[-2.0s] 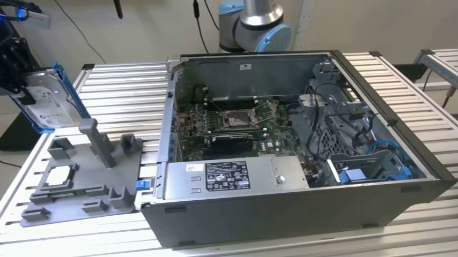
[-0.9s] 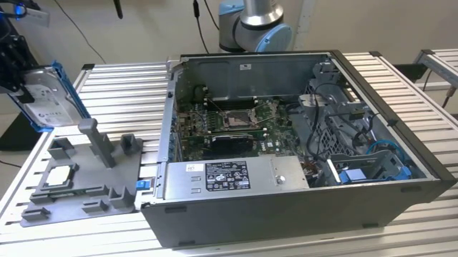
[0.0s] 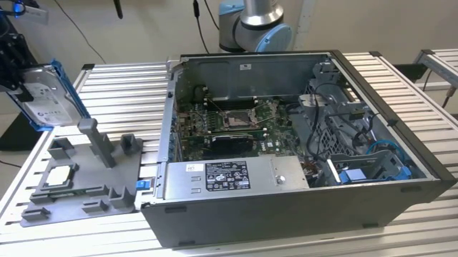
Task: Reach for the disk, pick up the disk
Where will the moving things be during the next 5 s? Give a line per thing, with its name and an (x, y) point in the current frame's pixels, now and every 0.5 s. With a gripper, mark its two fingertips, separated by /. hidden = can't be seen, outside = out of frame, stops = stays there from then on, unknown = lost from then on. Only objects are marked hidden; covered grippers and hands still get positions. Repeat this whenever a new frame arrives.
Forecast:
hard disk in blue caddy: (47, 96) (46, 95) (44, 93) (42, 90) (40, 87) (37, 83) (35, 79) (33, 75) (31, 71) (29, 68) (28, 65)
gripper: (29, 100)/(29, 100) (29, 99)/(29, 99) (28, 98)/(28, 98) (26, 95)/(26, 95) (23, 92)/(23, 92) (21, 89)/(21, 89) (17, 83)/(17, 83) (13, 79)/(13, 79) (10, 75)/(10, 75) (8, 73)/(8, 73) (7, 71)/(7, 71)

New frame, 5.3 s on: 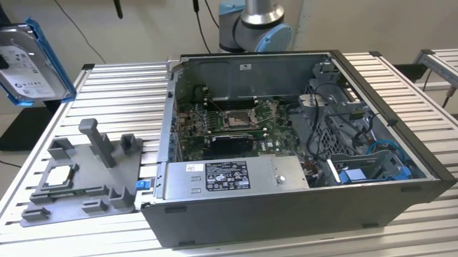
hard disk in blue caddy: (26, 64) (24, 57) (22, 51) (20, 45) (19, 41) (18, 36) (17, 33) (17, 31) (16, 29) stops
gripper: (5, 68)/(5, 68) (1, 63)/(1, 63) outside outside outside outside outside outside outside outside outside

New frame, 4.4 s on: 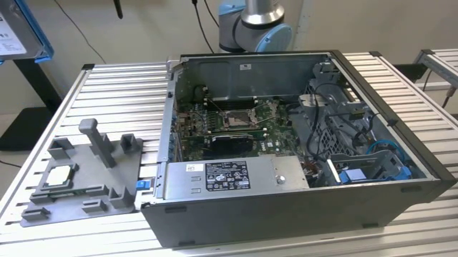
hard disk in blue caddy: (16, 28) (15, 26) (15, 25) (14, 23) (15, 22) (16, 22) (17, 21) (20, 21) (24, 21) (28, 20) (35, 20)

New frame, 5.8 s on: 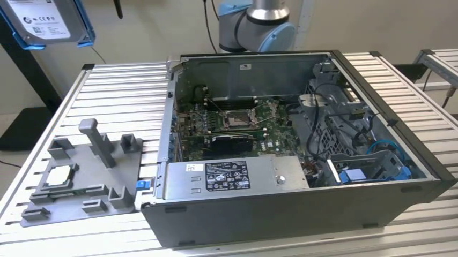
hard disk in blue caddy: (47, 19) (56, 19) (66, 19) (76, 19) (87, 18) (98, 18) (110, 18) (121, 17) (133, 17) (143, 17) (153, 17)

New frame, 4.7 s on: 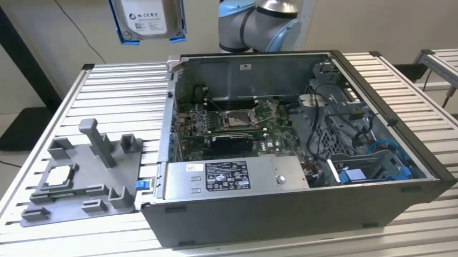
hard disk in blue caddy: (147, 17) (157, 17) (167, 17) (177, 17) (186, 16) (196, 16) (208, 16) (217, 16) (227, 15) (238, 15) (249, 15)

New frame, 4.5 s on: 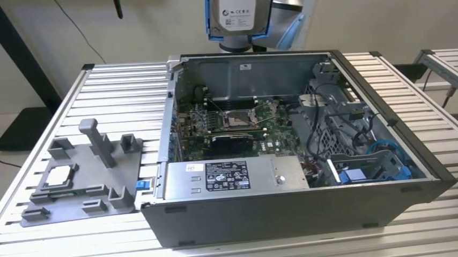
hard disk in blue caddy: (238, 15) (249, 15) (259, 15) (270, 14) (281, 14) (290, 14) (298, 14) (305, 14) (312, 14) (320, 14) (325, 14)

